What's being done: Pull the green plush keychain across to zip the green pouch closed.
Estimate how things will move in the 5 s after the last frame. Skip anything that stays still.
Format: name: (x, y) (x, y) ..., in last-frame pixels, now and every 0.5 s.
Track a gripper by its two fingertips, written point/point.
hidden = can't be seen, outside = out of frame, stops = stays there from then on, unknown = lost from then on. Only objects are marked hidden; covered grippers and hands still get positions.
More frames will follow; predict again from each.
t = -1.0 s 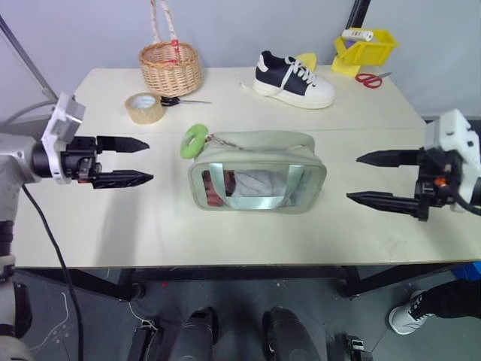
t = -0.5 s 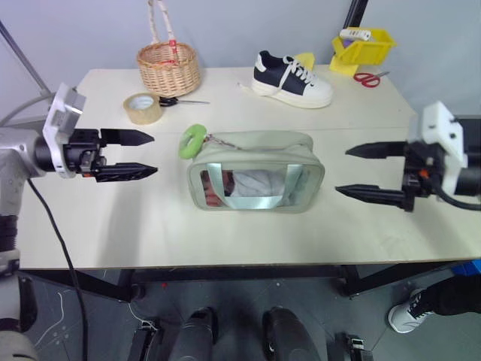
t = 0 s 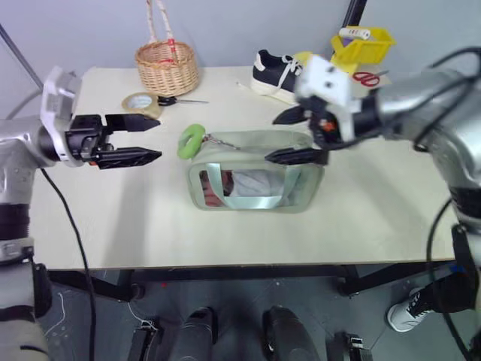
green zippered pouch: (256, 171) (256, 171) (232, 178) (226, 179) (226, 179) stops
green plush keychain: (192, 141) (192, 141) (170, 146) (163, 147) (163, 147) (162, 147) (162, 147) (162, 145) (167, 129) (186, 115) (219, 133)
left gripper: (161, 123)/(162, 153) (162, 128)/(163, 158) (162, 130)/(164, 160) (163, 131)/(164, 162) (161, 132)/(163, 162) (158, 133)/(162, 162) (147, 133)/(157, 154) (154, 132)/(162, 140) (160, 120)/(166, 123) (167, 100)/(173, 109) (176, 109)/(183, 133)
right gripper: (271, 123)/(264, 158) (262, 141)/(257, 169) (242, 151)/(238, 179) (235, 156)/(230, 191) (254, 153)/(249, 181) (276, 162)/(270, 178) (284, 167)/(278, 176) (283, 166)/(278, 174) stops

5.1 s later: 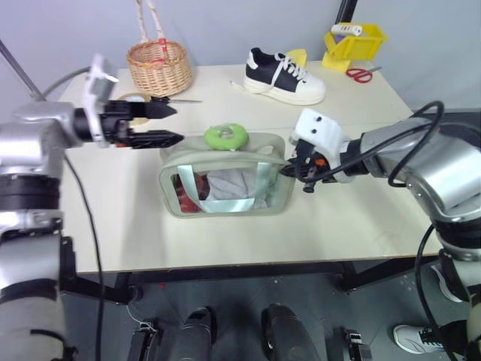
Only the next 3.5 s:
green zippered pouch: (226, 175) (228, 175) (233, 180) (239, 185) (242, 184) (246, 185) (245, 189) (240, 191)
green plush keychain: (226, 137) (229, 138) (232, 145) (251, 149) (301, 138) (352, 166) (334, 203) (316, 217)
left gripper: (177, 111)/(185, 138) (168, 163)/(174, 185) (172, 170)/(179, 178) (179, 172)/(185, 180) stops
right gripper: (284, 163)/(278, 171) (283, 162)/(278, 171) (270, 150)/(265, 168) (251, 118)/(242, 148) (302, 123)/(297, 135) (354, 161)/(351, 166) (332, 199)/(330, 204) (313, 211)/(310, 217)

